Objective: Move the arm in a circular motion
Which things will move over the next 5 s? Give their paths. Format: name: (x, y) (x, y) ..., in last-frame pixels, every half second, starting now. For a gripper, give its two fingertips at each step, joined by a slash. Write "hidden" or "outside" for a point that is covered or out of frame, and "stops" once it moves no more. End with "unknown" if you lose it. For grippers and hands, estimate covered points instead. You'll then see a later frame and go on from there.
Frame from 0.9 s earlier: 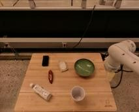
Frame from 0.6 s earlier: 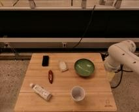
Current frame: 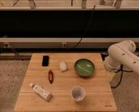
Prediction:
robot's right gripper: (107, 81)/(103, 65) (107, 81)/(103, 65) (103, 79)/(99, 63) (101, 76)/(97, 61) (99, 74)/(96, 60) (95, 72)/(92, 58) (89, 71)/(86, 58) (84, 72)/(79, 59) (82, 75)/(77, 61) (84, 77)/(78, 63) (87, 79)/(80, 65)

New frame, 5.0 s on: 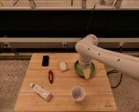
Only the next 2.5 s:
robot's right gripper: (87, 79)/(80, 65) (90, 81)/(83, 67) (94, 83)/(87, 68) (97, 82)/(91, 67) (97, 80)/(92, 65) (96, 76)/(91, 62)

